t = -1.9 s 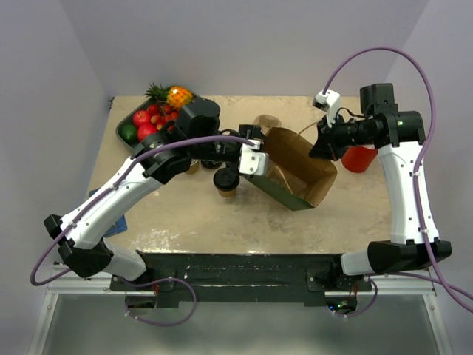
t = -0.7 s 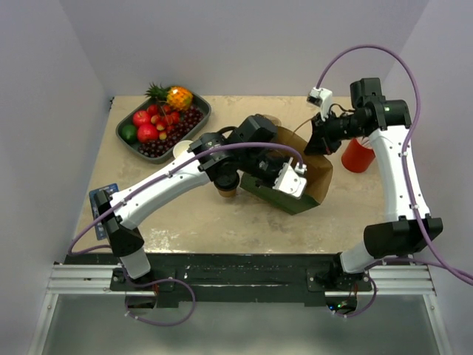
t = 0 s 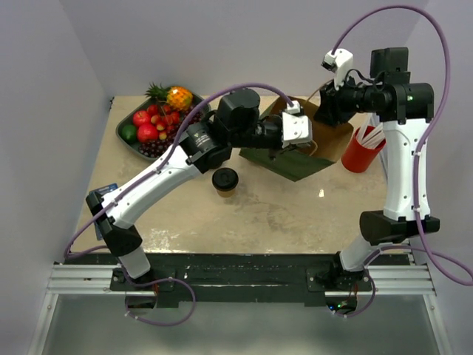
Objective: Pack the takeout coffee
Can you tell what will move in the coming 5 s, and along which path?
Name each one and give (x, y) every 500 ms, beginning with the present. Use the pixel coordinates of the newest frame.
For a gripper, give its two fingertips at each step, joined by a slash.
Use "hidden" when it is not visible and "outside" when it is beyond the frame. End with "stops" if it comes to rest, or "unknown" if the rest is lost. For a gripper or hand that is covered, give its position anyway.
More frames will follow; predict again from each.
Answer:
green paper bag: (299, 140) (280, 195) (285, 202) (297, 201) (300, 209) (300, 208) (307, 182) (312, 156) (309, 161) (290, 176) (282, 183)
robot's left gripper: (311, 145)/(311, 145) (288, 185)/(288, 187) (310, 165)/(310, 165) (295, 188)/(293, 203) (304, 172)/(301, 190) (304, 176)/(302, 186) (305, 168)/(305, 168) (312, 142)/(312, 142) (313, 140)/(313, 140) (292, 166)/(289, 195) (295, 161)/(293, 180)
robot's right gripper: (315, 117)/(323, 110) (310, 143)/(326, 128) (309, 132)/(325, 119) (308, 138)/(324, 126) (320, 132)/(336, 119) (319, 156)/(334, 143) (325, 124)/(325, 124) (331, 95)/(331, 95) (328, 95)/(329, 95) (310, 137)/(326, 121) (307, 137)/(321, 121)

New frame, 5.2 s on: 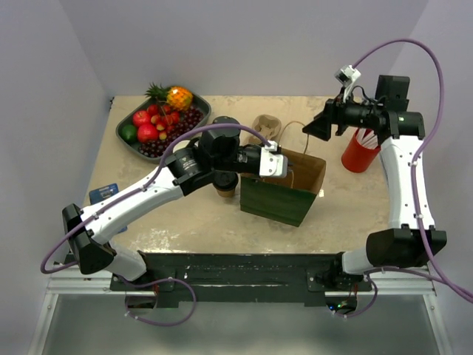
green paper bag: (282, 183) (288, 167) (292, 170) (296, 172) (300, 176) (300, 176) (300, 175) (298, 175) (296, 181) (295, 182) (296, 175)
cardboard cup carrier: hidden hidden hidden hidden hidden hidden hidden hidden (295, 185) (292, 195) hidden
robot's left gripper: (293, 166)/(293, 169) (298, 150)/(298, 150) (300, 132)/(300, 132) (299, 137)/(299, 147) (281, 150)/(281, 187) (260, 122)/(268, 158) (259, 122)/(266, 158) (254, 123)/(262, 158) (252, 122)/(261, 156) (257, 136)/(261, 171) (265, 150)/(264, 183)
robot's right gripper: (303, 129)/(313, 119) (304, 103)/(304, 103) (316, 71)/(316, 71) (308, 94)/(315, 87) (305, 134)/(321, 118) (307, 141)/(320, 129) (310, 142)/(312, 140) (309, 149)/(309, 149) (302, 168)/(302, 167) (300, 153)/(300, 152) (290, 144)/(303, 125)

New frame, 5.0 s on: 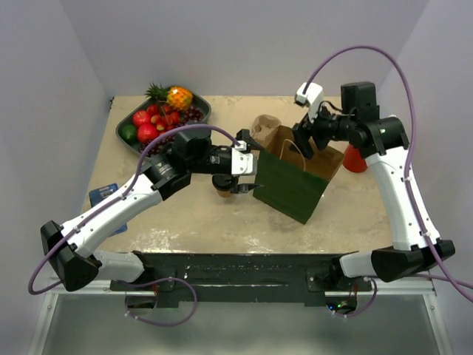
green paper bag: (296, 175) (296, 176) (296, 176) (296, 177) (298, 173) (306, 158) (298, 194) (301, 214) stops
robot's left gripper: (264, 150)/(264, 184) (264, 148)/(265, 181) (261, 147)/(263, 180) (269, 150)/(269, 180) (287, 170)/(286, 171) (298, 146)/(298, 146) (291, 159)/(287, 185) (296, 169)/(290, 196) (296, 182)/(295, 188) (274, 157)/(266, 190) (297, 189)/(297, 189)
robot's right gripper: (290, 147)/(303, 129) (297, 170)/(308, 148) (295, 164)/(306, 144) (316, 143)/(332, 127) (318, 155)/(325, 149) (327, 109)/(329, 108) (312, 164)/(325, 150) (309, 161)/(324, 144) (310, 148)/(322, 133) (314, 166)/(330, 148) (317, 158)/(317, 157)

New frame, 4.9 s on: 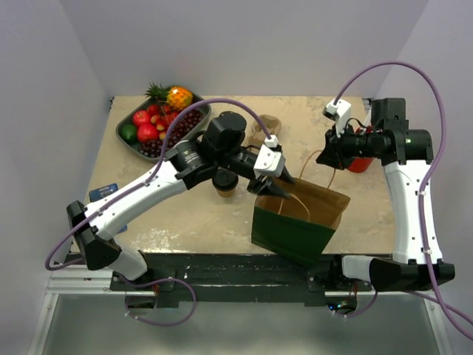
green paper bag: (299, 220) (299, 192) (299, 157) (289, 176) (282, 174) (282, 170) (282, 179) (279, 190) (280, 195) (281, 192) (285, 182)
cardboard cup carrier: hidden hidden hidden hidden hidden hidden (283, 184) (283, 188) (282, 194) (281, 196) (285, 195)
robot's left gripper: (295, 185)/(291, 196) (306, 152)/(306, 152) (307, 126)/(307, 126) (287, 156)/(281, 190) (263, 125)/(265, 164) (244, 103)/(257, 133) (236, 103)/(251, 131) (233, 102)/(249, 131) (234, 105)/(249, 131) (220, 114)/(234, 139) (217, 145)/(226, 167)
robot's right gripper: (317, 160)/(318, 159) (321, 117)/(322, 117) (330, 85)/(330, 85) (305, 135)/(325, 119) (309, 135)/(330, 118) (299, 144)/(305, 135) (303, 152)/(303, 152) (301, 178)/(301, 177) (302, 179)/(302, 178) (301, 175)/(301, 174) (296, 167)/(298, 162)

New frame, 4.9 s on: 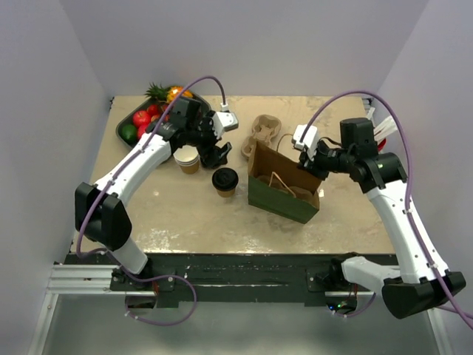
brown coffee cup with black lid: (225, 183) (225, 183) (225, 183) (225, 183) (224, 182) (222, 182) (220, 180) (217, 180) stops
robot's left gripper: (217, 140)/(227, 162) (217, 153)/(226, 173) (219, 157)/(230, 175) (221, 162)/(233, 180) (218, 167)/(231, 183) (216, 169)/(228, 183) (214, 168)/(227, 183) (211, 166)/(225, 184) stops
robot's right gripper: (298, 166)/(298, 164) (293, 164)/(299, 153) (293, 162)/(299, 150) (292, 160)/(299, 148) (293, 159)/(300, 147) stops

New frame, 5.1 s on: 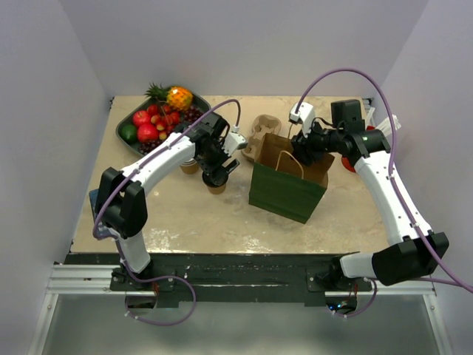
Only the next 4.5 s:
green paper bag: (289, 178) (289, 178) (289, 178) (289, 178) (289, 178) (289, 178) (289, 179) (289, 179) (289, 178) (294, 166)
brown coffee cup with black lid: (216, 180) (214, 180) (214, 180) (214, 180) (214, 180) (216, 180) (220, 162) (220, 123) (243, 105) (283, 133)
robot's left gripper: (209, 168)/(221, 184) (210, 165)/(222, 181) (209, 166)/(222, 182) (208, 165)/(221, 182) (209, 168)/(220, 182) (210, 168)/(220, 182) (211, 152)/(222, 168) (206, 112)/(219, 131) (225, 93)/(236, 116) (268, 117)/(272, 140)
robot's right gripper: (291, 157)/(299, 145) (292, 156)/(299, 145) (292, 156)/(299, 145) (291, 156)/(299, 145) (291, 156)/(298, 145) (292, 153)/(302, 139) (293, 137)/(305, 122) (300, 138)/(311, 125) (310, 147)/(313, 143) (313, 138)/(313, 137)

